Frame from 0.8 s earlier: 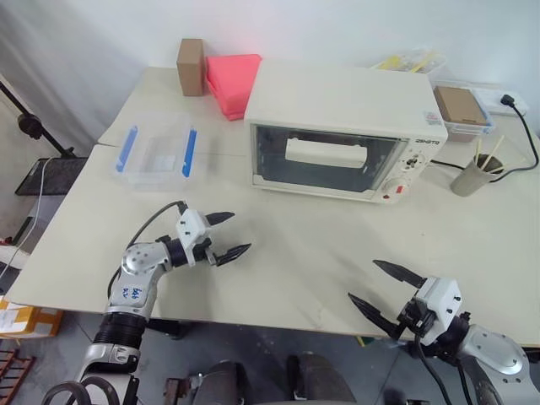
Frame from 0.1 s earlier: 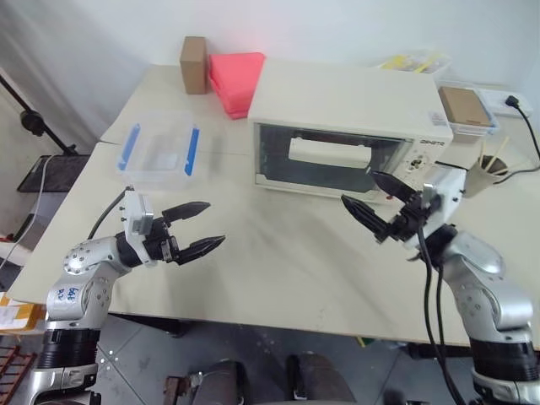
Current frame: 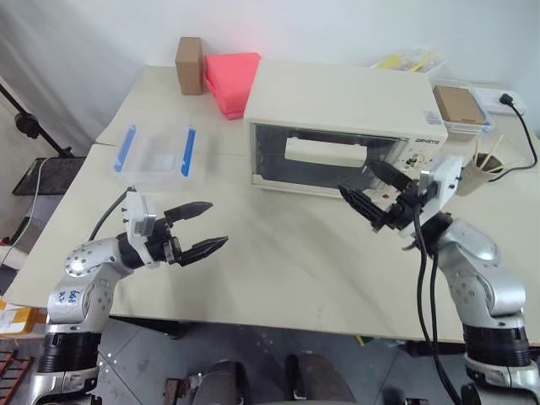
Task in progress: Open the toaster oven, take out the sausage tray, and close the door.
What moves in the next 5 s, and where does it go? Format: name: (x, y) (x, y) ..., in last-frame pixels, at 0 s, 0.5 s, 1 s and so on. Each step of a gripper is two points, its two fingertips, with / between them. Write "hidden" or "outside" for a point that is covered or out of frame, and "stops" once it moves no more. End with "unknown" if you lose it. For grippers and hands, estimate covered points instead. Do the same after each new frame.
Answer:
glass toaster oven door with white handle: (324, 160) (321, 176) (319, 193) (310, 217) (307, 224) stops
metal tray with sausages: (319, 148) (319, 148) (319, 148) (319, 148) (319, 148) (319, 148) (316, 148) (312, 148) (309, 171) (317, 200) (306, 206)
left gripper: (213, 204)/(229, 237) (229, 184)/(238, 204) (244, 164)/(247, 170) (265, 200)/(265, 203) (261, 215)/(267, 227) (234, 207)/(254, 232) (238, 181)/(260, 209) (251, 151)/(272, 178) (257, 144)/(277, 167) (239, 167)/(254, 179) (244, 190)/(246, 197)
right gripper: (337, 186)/(367, 161) (331, 217)/(357, 184) (324, 248)/(346, 207) (366, 281)/(394, 246) (337, 229)/(368, 191) (307, 164)/(313, 146) (303, 159)/(303, 149) (305, 167)/(304, 161) (303, 195)/(302, 192) (314, 226)/(312, 222) (309, 235)/(306, 231)

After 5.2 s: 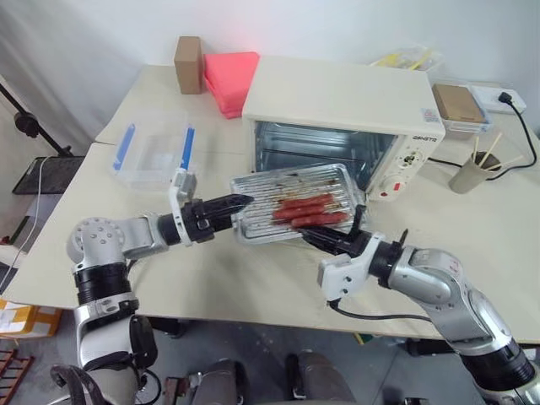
glass toaster oven door with white handle: (307, 224) (307, 224) (307, 224) (307, 224) (307, 224) (316, 196) (328, 159) (340, 162) (360, 166) (356, 166) (337, 162)
metal tray with sausages: (296, 203) (287, 204) (250, 208) (205, 213) (168, 215) (170, 215) (202, 223) (262, 237) (310, 249) (315, 255) (304, 254)
left gripper: (254, 198)/(248, 205) (251, 202)/(249, 205) (218, 218)/(217, 221) (179, 231)/(180, 235) (149, 240)/(151, 245) (151, 240)/(153, 244) (176, 244)/(177, 248) (226, 245)/(225, 249) (273, 242)/(271, 246) (278, 242)/(275, 245) (262, 241)/(257, 244)
right gripper: (300, 233)/(298, 230) (296, 233)/(293, 230) (320, 243)/(317, 237) (350, 249)/(349, 245) (369, 254)/(369, 251) (361, 224)/(361, 221) (380, 226)/(385, 206) (389, 289)/(401, 246) (398, 309)/(414, 266) (395, 316)/(412, 273) (389, 312)/(405, 269)

